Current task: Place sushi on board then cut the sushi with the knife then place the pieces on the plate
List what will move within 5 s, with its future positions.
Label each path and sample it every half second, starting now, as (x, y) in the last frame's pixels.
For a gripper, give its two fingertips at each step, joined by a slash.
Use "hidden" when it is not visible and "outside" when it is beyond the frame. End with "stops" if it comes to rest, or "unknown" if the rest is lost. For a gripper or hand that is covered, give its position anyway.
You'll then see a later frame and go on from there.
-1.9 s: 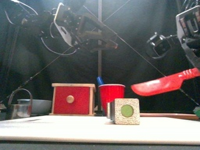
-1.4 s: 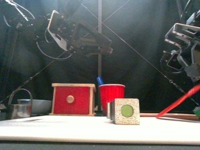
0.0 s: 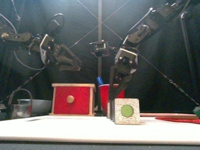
sushi piece with red centre: (114, 111) (113, 110) (143, 90) (142, 98) (141, 105) (141, 110) stops
sushi piece with dark green wrap: (119, 111) (119, 111) (119, 111) (119, 111) (119, 111) (119, 111) (119, 110) (121, 107) (122, 103) (165, 100) (152, 109)
robot's left gripper: (80, 67)/(82, 62) (78, 69)/(79, 64) (77, 70)/(78, 65) (76, 72)/(78, 67) (73, 75)/(73, 71) (73, 74)/(73, 69) (79, 73)/(80, 68) (76, 78)/(79, 72) (75, 82)/(77, 77) stops
robot's right gripper: (109, 94)/(109, 97) (110, 103)/(111, 106) (138, 84)/(141, 89) (144, 99)/(152, 102) (137, 105)/(145, 107) (131, 94)/(143, 97) (116, 80)/(116, 87) (117, 96)/(114, 102) (119, 96)/(119, 101) (159, 98)/(166, 100) (144, 107)/(154, 108)

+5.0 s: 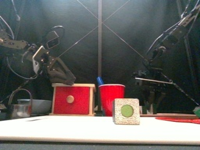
sushi piece with dark green wrap: (152, 109) (153, 110) (154, 112) (154, 112) (154, 112) (154, 112) (154, 112) (154, 112) (154, 112) stops
sushi piece with red centre: (123, 111) (123, 111) (123, 111) (123, 111) (123, 111) (123, 111) (149, 103) (167, 101) (169, 106) (165, 110) (165, 110)
robot's left gripper: (75, 82)/(77, 77) (75, 82)/(76, 77) (75, 82)/(76, 77) (75, 82)/(76, 77) (76, 81)/(78, 76) (76, 81)/(78, 76) (76, 81)/(78, 76) (76, 81)/(78, 76) (76, 81)/(78, 76) (76, 80)/(78, 76) (79, 78)/(81, 73)
robot's right gripper: (144, 107)/(154, 108) (146, 100)/(159, 102) (144, 101)/(157, 103) (131, 77)/(136, 85) (118, 88)/(118, 96) (118, 103)/(118, 107) (138, 96)/(139, 99) (167, 101)/(174, 101) (158, 107)/(169, 108) (156, 101)/(169, 102) (127, 67)/(132, 77)

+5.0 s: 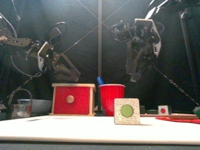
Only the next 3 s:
sushi piece with green centre: (127, 111) (127, 111) (134, 109) (164, 101) (168, 105) (172, 108) (176, 110)
robot's left gripper: (79, 78)/(81, 73) (84, 80)/(87, 75) (85, 79)/(89, 73) (86, 74)/(89, 68) (87, 67)/(88, 60) (86, 65)/(88, 58) (86, 65)/(88, 58)
robot's right gripper: (127, 67)/(132, 77) (119, 81)/(119, 92) (123, 103)/(122, 106) (167, 98)/(170, 99) (178, 98)/(185, 99) (171, 102)/(183, 104) (160, 83)/(170, 89)

